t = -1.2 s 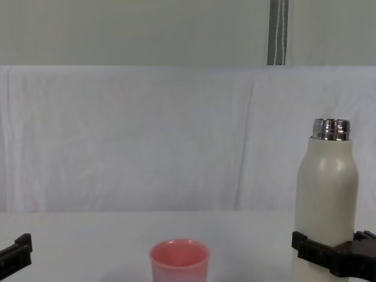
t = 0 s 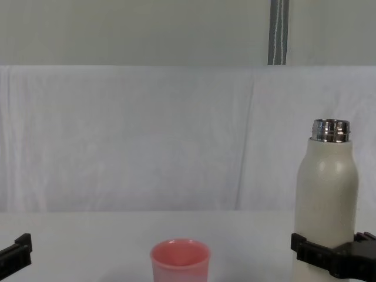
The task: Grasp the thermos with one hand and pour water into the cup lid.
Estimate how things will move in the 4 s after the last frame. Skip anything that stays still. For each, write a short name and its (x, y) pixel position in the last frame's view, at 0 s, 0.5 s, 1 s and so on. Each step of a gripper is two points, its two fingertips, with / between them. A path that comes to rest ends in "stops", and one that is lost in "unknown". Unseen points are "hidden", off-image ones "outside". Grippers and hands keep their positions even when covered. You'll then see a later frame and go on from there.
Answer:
robot's right gripper: (292, 234)/(336, 230) (292, 234)/(336, 230) (295, 241)/(339, 238) (300, 251)/(344, 249) (309, 256)/(354, 253) (336, 250)/outside (335, 244)/outside (322, 243)/(375, 234) (321, 240)/(375, 231)

